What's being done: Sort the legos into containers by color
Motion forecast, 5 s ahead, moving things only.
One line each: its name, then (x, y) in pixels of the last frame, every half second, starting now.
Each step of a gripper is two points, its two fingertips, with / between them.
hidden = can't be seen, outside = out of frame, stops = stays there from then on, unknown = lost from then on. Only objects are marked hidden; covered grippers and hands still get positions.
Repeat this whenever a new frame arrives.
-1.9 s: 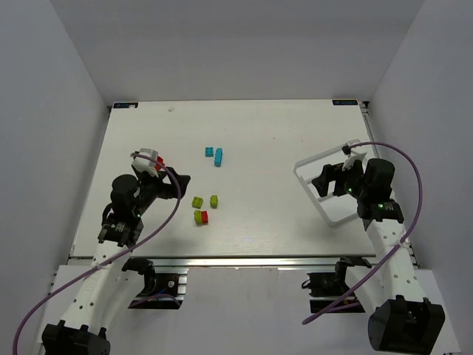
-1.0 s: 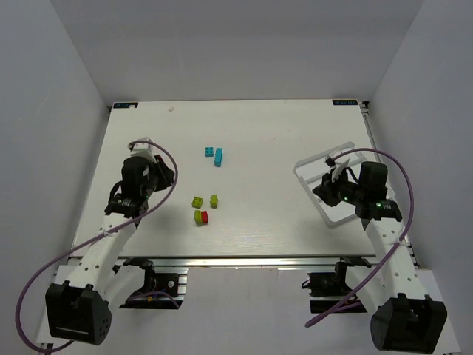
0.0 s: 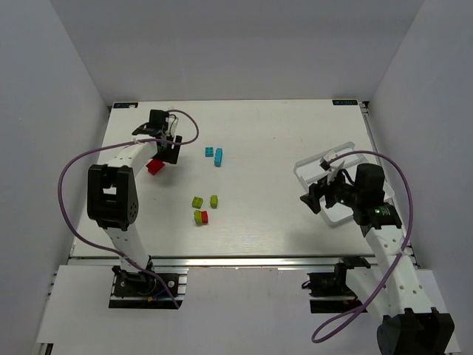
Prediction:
rounded red lego: (154, 165) (154, 165) (155, 166) (168, 158) (214, 159) (233, 169) (243, 173) (247, 174) (245, 167) (241, 158) (255, 159)
long red lego: (156, 167) (156, 167) (156, 168) (171, 160) (220, 161) (240, 171) (250, 176) (253, 176) (260, 171) (281, 168) (303, 169)
robot's left gripper: (150, 157)/(170, 162) (148, 161)/(168, 167) (149, 164)/(161, 166) (156, 162)/(165, 163) (211, 156)/(216, 159) (236, 169)/(238, 172) (246, 177)/(248, 180) (249, 174)/(250, 177) (249, 172)/(251, 176) (238, 156)/(243, 159) (249, 166)/(254, 169)
robot's right gripper: (300, 197)/(317, 182) (300, 197)/(316, 182) (299, 197)/(316, 182) (297, 199)/(313, 183) (271, 205)/(276, 192) (253, 192)/(253, 180) (249, 184)/(248, 172) (249, 183)/(249, 175) (250, 182)/(250, 177) (276, 172)/(280, 167) (310, 161)/(317, 158)

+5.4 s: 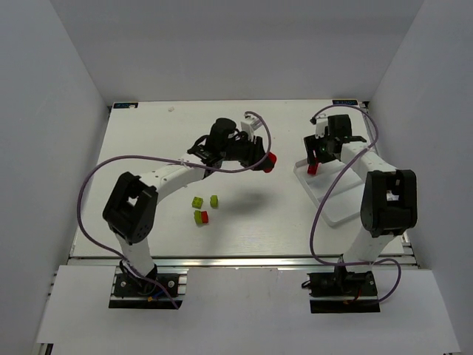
rounded red lego: (270, 162) (295, 166) (310, 171) (307, 173) hidden hidden (307, 173) stops
long red lego: (313, 168) (319, 170) (319, 169) (323, 168) stops
small red lego: (205, 217) (205, 217) (205, 217) (205, 217) (205, 217) (205, 217) (205, 217) hidden (204, 219) (225, 207) (247, 194)
larger lime green lego: (198, 217) (198, 217) (198, 217) (198, 217) (198, 217) (198, 217) (198, 217) (198, 217) (198, 219) (218, 208) (241, 194)
robot's left gripper: (268, 162)/(274, 166) (302, 164)/(307, 167) (309, 161)/(320, 164) (304, 151)/(304, 151) (184, 165)/(208, 169) (141, 178)/(153, 175) (123, 182)/(147, 173) (128, 180)/(153, 172) (130, 179)/(155, 172) (167, 174)/(192, 177) (221, 189)/(239, 192)
robot's right gripper: (309, 161)/(324, 157) (352, 143)/(352, 143) (340, 155)/(343, 155) (313, 178)/(314, 176) (257, 217)/(259, 197) (223, 217)/(223, 198) (213, 229)/(208, 208) (205, 226)/(204, 206) (204, 220)/(203, 211) (223, 211)/(222, 202) (249, 198)/(251, 189)

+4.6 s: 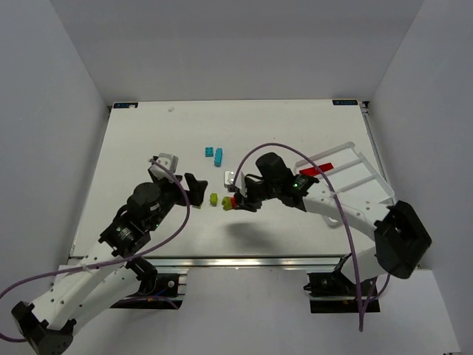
small red lego: (234, 203) (253, 191) (254, 192) (256, 191) (256, 190) (256, 189) (256, 187) (278, 173) hidden (312, 161) (313, 163)
larger lime green lego: (227, 203) (247, 189) (248, 190) (247, 192) (247, 192) (247, 190) (247, 189) hidden hidden hidden hidden
robot's left gripper: (183, 176)/(207, 181) (227, 189)/(244, 191) (237, 189)/(252, 187) (242, 187)/(253, 185) (242, 188)/(254, 186) (246, 188)/(254, 186) (245, 187)/(252, 185) (236, 184)/(245, 182) (236, 185)/(245, 185) (251, 186)/(260, 186) (292, 173)/(300, 175)
robot's right gripper: (233, 207)/(233, 198) (251, 195)/(253, 185) (252, 195)/(255, 185) (253, 196)/(255, 186) (252, 195)/(255, 185) (253, 193)/(255, 183) (255, 192)/(258, 182) (273, 180)/(278, 171) (301, 168)/(308, 164) (303, 163)/(317, 156) (342, 137)/(342, 137)

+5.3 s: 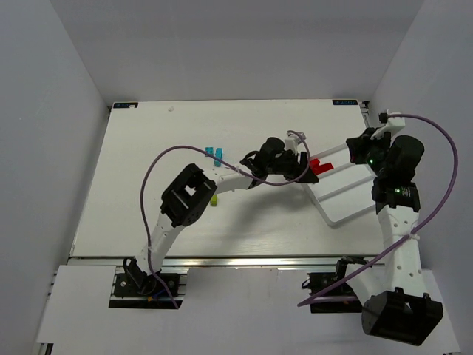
small lime green lego: (214, 200) hidden (214, 200) (214, 200) (214, 200) hidden hidden hidden hidden hidden (335, 185)
robot's left gripper: (310, 178)/(318, 180) (323, 176)/(332, 179) (324, 170)/(331, 172) (235, 144)/(255, 149) (160, 170)/(188, 171) (131, 170)/(160, 164) (139, 169)/(162, 165) (171, 167)/(172, 168) (194, 184)/(217, 192) (192, 193)/(215, 202) (191, 197)/(213, 205)
robot's right gripper: (348, 139)/(348, 139) (346, 147)/(346, 147) (338, 150)/(340, 150) (296, 191)/(303, 171) (236, 210)/(240, 191) (214, 207)/(218, 188) (212, 204)/(214, 194) (226, 192)/(228, 185) (307, 167)/(314, 163) (334, 182)/(342, 180) (332, 171)/(336, 170)

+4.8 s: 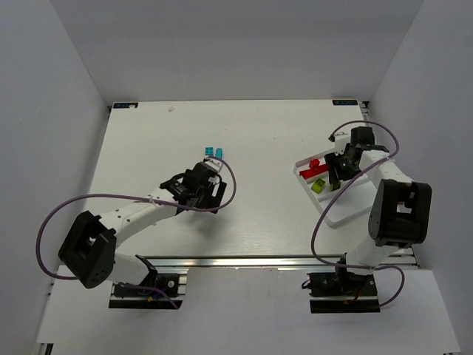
robot's left gripper: (192, 195)/(214, 204) (191, 198)/(209, 204) (194, 203)/(204, 206) (228, 190)/(236, 193) (318, 170)/(323, 174) (321, 174)/(328, 178) (321, 171)/(327, 174) (219, 138)/(240, 143) (144, 173)/(171, 171) stops
robot's right gripper: (331, 182)/(344, 178) (314, 170)/(316, 168) (303, 184)/(309, 174) (323, 166)/(323, 166) (347, 161)/(347, 161) (346, 161)/(346, 161) (339, 163)/(342, 162) (299, 177)/(310, 165) (221, 152)/(236, 144) (211, 154)/(229, 151) (221, 155)/(227, 154)

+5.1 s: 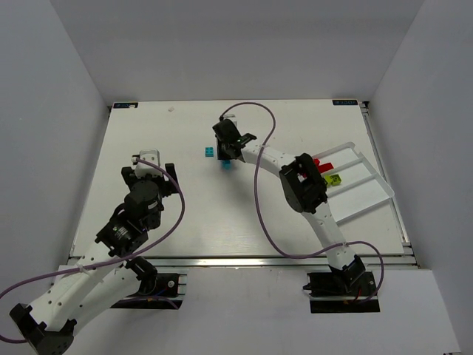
long blue lego: (225, 160) (279, 159) (332, 199) (336, 208) (332, 210) stops
robot's left gripper: (143, 170)/(170, 169) (152, 170)/(178, 171) (157, 170)/(183, 172) (161, 171)/(187, 174) (192, 172)/(192, 172) (204, 148)/(225, 150) (203, 146)/(223, 148) (204, 142)/(221, 144) (199, 142)/(218, 143) (200, 151)/(217, 151) (205, 152)/(214, 152)
robot's right gripper: (222, 156)/(228, 155) (279, 144)/(284, 140) (327, 196)/(333, 193) (325, 204)/(342, 198) (321, 171)/(327, 167) (305, 178)/(310, 172) stops

